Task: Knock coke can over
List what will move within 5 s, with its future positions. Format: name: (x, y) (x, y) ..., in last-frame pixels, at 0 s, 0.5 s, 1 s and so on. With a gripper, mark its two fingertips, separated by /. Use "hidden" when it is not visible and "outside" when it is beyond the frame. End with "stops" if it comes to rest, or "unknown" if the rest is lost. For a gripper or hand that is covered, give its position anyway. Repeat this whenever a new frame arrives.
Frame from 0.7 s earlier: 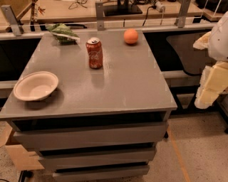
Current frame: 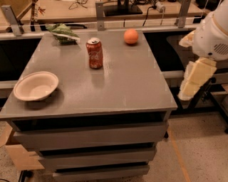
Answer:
red coke can: (95, 53) (95, 53) (95, 53) (95, 53) (95, 53) (95, 53) (95, 53) (95, 53) (95, 53) (99, 52) (110, 49)
robot gripper: (183, 97)/(181, 43) (167, 92)/(168, 43) (152, 88)/(155, 43) (137, 81)/(144, 41) (121, 71)/(133, 35) (107, 66)/(121, 33) (98, 63)/(112, 34) (91, 61)/(104, 35) (88, 57)/(98, 39) (91, 53)/(98, 41) (101, 50)/(106, 39)

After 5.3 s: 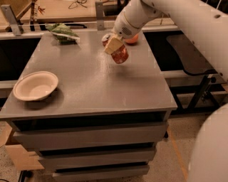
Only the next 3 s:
red coke can: (115, 48) (117, 54) (115, 60) (115, 60) (115, 60) (113, 61) (109, 62)
robot gripper: (107, 52)/(111, 40) (109, 59)/(112, 47) (107, 66)/(109, 54) (107, 67)/(109, 54) (107, 68)/(109, 54) (107, 70)/(110, 53) (110, 74)/(113, 50)

